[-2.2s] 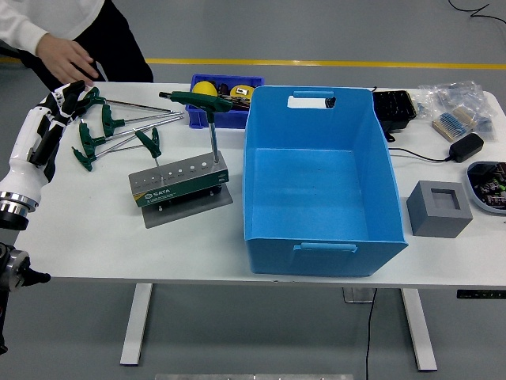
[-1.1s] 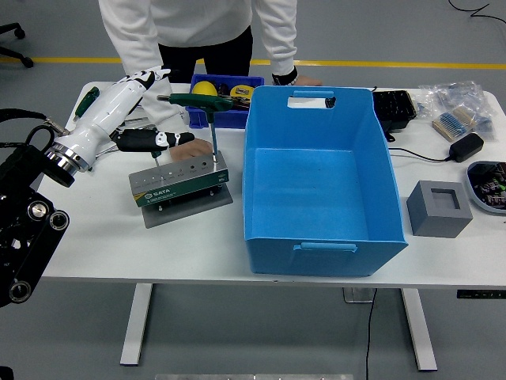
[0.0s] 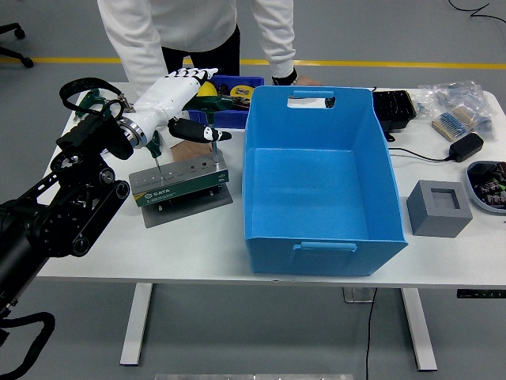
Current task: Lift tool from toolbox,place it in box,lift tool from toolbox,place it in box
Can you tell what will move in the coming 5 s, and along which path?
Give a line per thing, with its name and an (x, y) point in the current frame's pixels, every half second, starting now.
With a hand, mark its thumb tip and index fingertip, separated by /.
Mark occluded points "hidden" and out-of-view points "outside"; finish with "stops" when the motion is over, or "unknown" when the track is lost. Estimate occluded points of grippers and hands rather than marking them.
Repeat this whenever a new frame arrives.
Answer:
large green T-handle hex key: (207, 120) (207, 120) (207, 120) (207, 120) (207, 120) (207, 121) (206, 124) (208, 112) (215, 92) (235, 59) (279, 81)
small green T-handle hex key: (156, 155) (156, 155) (156, 155) (156, 155) (156, 155) (155, 155) (153, 156) (157, 156) (163, 157) stops
white and black robot hand: (232, 136) (233, 133) (237, 130) (234, 128) (228, 130) (226, 127) (225, 124) (224, 109) (224, 87) (247, 53) (296, 76)
human hand on the left: (213, 150)/(210, 159) (213, 150)/(210, 159) (214, 150)/(210, 159) (214, 150)/(210, 159) (214, 150)/(210, 159) (215, 151)/(211, 159) (217, 151)/(212, 160) (218, 152)/(213, 160) (222, 153)/(215, 160) (216, 153)/(207, 160) (205, 154)/(194, 160)

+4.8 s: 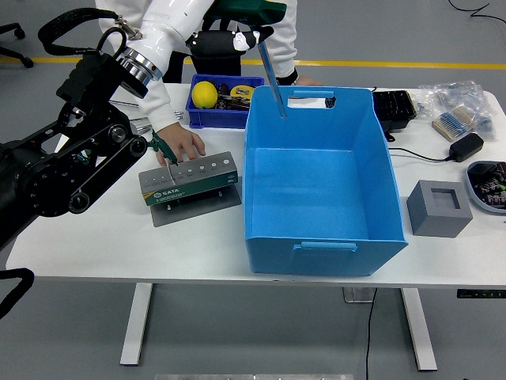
large green T-handle hex key: (258, 38) (311, 145) (304, 180) (239, 214) (239, 223) (249, 218) (303, 193) (318, 208) (318, 214) stops
large light blue plastic box: (319, 183) (319, 183) (319, 183) (317, 183) (308, 185) stops
white and black robot hand: (274, 30) (330, 145) (336, 179) (341, 179) (324, 165) (264, 152) (234, 161) (211, 170) (196, 175) (189, 178) (186, 180)
human hand on the left: (205, 154)/(194, 160) outside outside outside outside (189, 160)/(179, 169) stops
human hand on the right: (300, 89)/(322, 86) (300, 89)/(322, 86) (300, 89)/(322, 86) (300, 89)/(322, 86) (302, 106)/(322, 107) (308, 167)/(323, 187) (311, 154)/(324, 165) (309, 165)/(319, 175) (291, 108)/(302, 124) (290, 96)/(303, 120) (291, 98)/(304, 124)

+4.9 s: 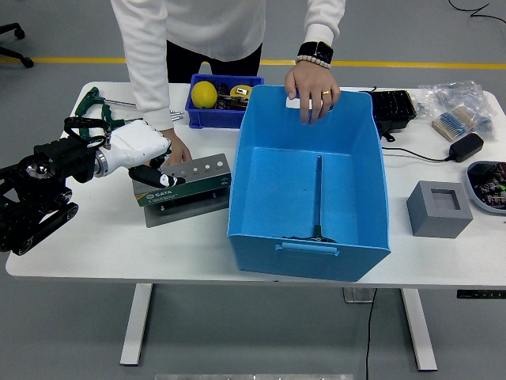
small green T-handle hex key: (157, 161) (159, 159) (160, 155) (155, 125) (168, 100) (245, 116) (280, 140) (323, 146) (336, 209) (316, 210) (315, 210)
white and black robot hand: (185, 180) (189, 176) (182, 167) (178, 135) (195, 109) (273, 121) (304, 144) (334, 161) (358, 180) (303, 101) (193, 39)
human hand on the left: (191, 161)/(178, 167) (190, 160)/(176, 165) (100, 70)/(85, 81) outside outside outside outside outside outside outside outside
human hand on the right: (291, 98)/(304, 123) (291, 99)/(304, 124) (274, 84)/(304, 119) (263, 83)/(297, 117) (248, 44)/(255, 52) (120, 40)/(128, 39) outside outside outside outside outside

